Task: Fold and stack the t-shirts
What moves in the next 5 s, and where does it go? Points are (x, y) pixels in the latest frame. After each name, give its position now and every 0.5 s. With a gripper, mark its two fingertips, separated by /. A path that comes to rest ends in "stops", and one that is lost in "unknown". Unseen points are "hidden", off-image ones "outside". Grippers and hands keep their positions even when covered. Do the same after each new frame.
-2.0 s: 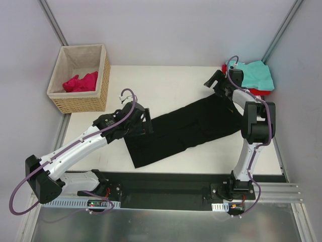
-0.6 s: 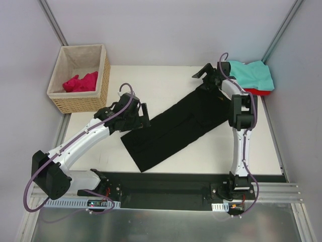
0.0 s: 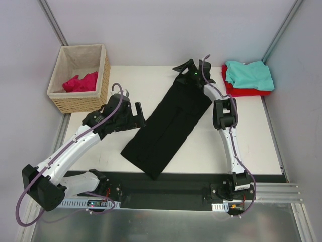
black t-shirt: (168, 124) (168, 124) (169, 124) (169, 124) (169, 124) (169, 124) (167, 124) (167, 124) (167, 124) (166, 120) (163, 117)
robot's left gripper: (128, 126)/(146, 123) (130, 126)/(147, 124) (144, 151)/(157, 150) (147, 148)/(160, 147) (136, 146)/(151, 144) (128, 154)/(142, 150) (124, 153)/(137, 146) (127, 154)/(139, 147) (128, 147)/(140, 142) (126, 146)/(140, 141) (125, 143)/(139, 138)
robot's right gripper: (173, 69)/(177, 80) (176, 68)/(182, 77) (201, 79)/(214, 80) (200, 97)/(214, 100) (201, 98)/(215, 100) (201, 100)/(215, 101) (201, 101)/(215, 103) (193, 105)/(206, 110) (187, 91)/(198, 98) (182, 87)/(192, 95) (170, 76)/(177, 84)

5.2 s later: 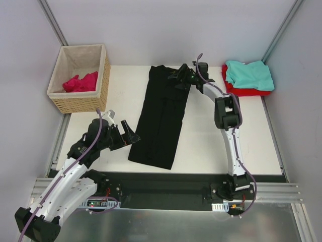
black t-shirt: (162, 117) (162, 117) (162, 117) (161, 117) (161, 117) (166, 119) stops
robot's left gripper: (125, 142)/(139, 137) (126, 140)/(140, 135) (127, 140)/(140, 136) (127, 141)/(140, 137) (127, 143)/(140, 138) (128, 142)/(141, 137) (130, 146)/(143, 141) (135, 160)/(145, 156) (137, 168)/(145, 162) (141, 169)/(147, 165) (144, 166)/(147, 164)
robot's right gripper: (169, 78)/(175, 86) (164, 95)/(175, 97) (165, 139)/(178, 138) (155, 158)/(169, 154) (154, 160)/(167, 158) (168, 161)/(182, 160) (172, 158)/(186, 156) (184, 151)/(200, 149) (188, 162)/(204, 162) (182, 163)/(198, 162) (182, 162)/(198, 162)

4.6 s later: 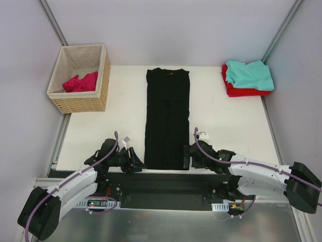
black t-shirt: (168, 119) (168, 119) (168, 119) (168, 119) (168, 119) (168, 119) (168, 119) (168, 119) (168, 118) (168, 112) (168, 105)
robot's left gripper: (142, 169)/(146, 167) (145, 166)/(148, 164) (149, 165)/(150, 165) (149, 165)/(149, 165) (149, 165)/(149, 165) (149, 164)/(149, 164) (149, 164)/(149, 164) (148, 164)/(148, 163) (147, 164)/(147, 164) (151, 148)/(152, 148) (152, 127)/(152, 127)
robot's right gripper: (182, 163)/(198, 162) (182, 162)/(198, 162) (183, 162)/(199, 162) (177, 161)/(189, 162) (181, 166)/(191, 169) (183, 167)/(189, 168) (188, 168)/(188, 168) (190, 167)/(190, 167) (191, 167)/(191, 167) (193, 151)/(193, 151) (194, 128)/(194, 128)

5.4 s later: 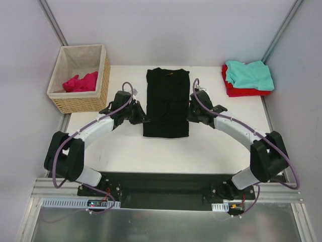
robot's left gripper: (149, 120)/(149, 120) (154, 110)/(155, 110) (152, 109)/(153, 108) (145, 98)/(156, 92) (150, 122)/(162, 117) (152, 136)/(164, 131) (153, 127)/(164, 123) (150, 134)/(161, 128) (153, 132)/(162, 127) (150, 131)/(160, 126) (154, 128)/(164, 123)
robot's right gripper: (188, 117)/(188, 117) (190, 112)/(190, 112) (188, 111)/(188, 111) (181, 98)/(196, 102) (170, 116)/(186, 117) (168, 116)/(184, 116) (168, 111)/(183, 112) (170, 110)/(185, 112) (165, 105)/(180, 107) stops

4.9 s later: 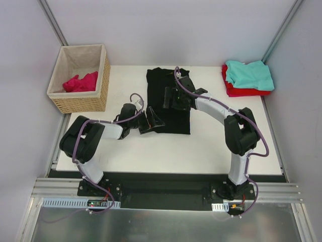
robot's left gripper: (154, 129)/(164, 123) (153, 130)/(162, 125) (152, 132)/(161, 127) (151, 133)/(160, 128) (151, 134)/(160, 129) (148, 120)/(159, 116) (153, 129)/(164, 125) (147, 134)/(159, 130) (139, 132)/(151, 127) (143, 127)/(152, 122) (144, 128)/(150, 124)
robot's right gripper: (164, 107)/(179, 108) (163, 108)/(177, 110) (158, 114)/(172, 116) (157, 106)/(171, 108) (162, 97)/(176, 100) (173, 107)/(189, 108) (180, 126)/(196, 127) (183, 135)/(198, 136) (184, 132)/(200, 134) (186, 127)/(200, 131) (180, 122)/(192, 128)

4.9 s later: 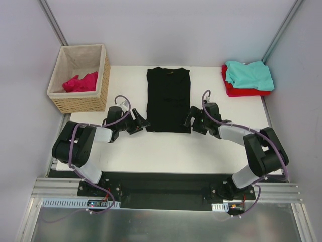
black t-shirt: (169, 100) (169, 100) (169, 100) (169, 100) (169, 100) (169, 100) (169, 101) (167, 112) (172, 126) (174, 126) (176, 126)
robot's left gripper: (143, 128)/(150, 124) (146, 129)/(150, 126) (146, 130)/(150, 127) (147, 130)/(150, 128) (147, 130)/(148, 128) (147, 129)/(147, 129) (146, 131)/(147, 131) (143, 141)/(143, 141) (140, 150)/(140, 150) (136, 142)/(136, 142) (138, 133)/(139, 133)
robot's right gripper: (181, 123)/(193, 129) (182, 124)/(192, 130) (184, 127)/(192, 131) (184, 127)/(190, 130) (185, 127)/(189, 129) (187, 128)/(189, 130) (188, 130)/(188, 130) (185, 144)/(185, 144) (190, 160)/(190, 160) (194, 145)/(194, 145) (198, 137)/(198, 137)

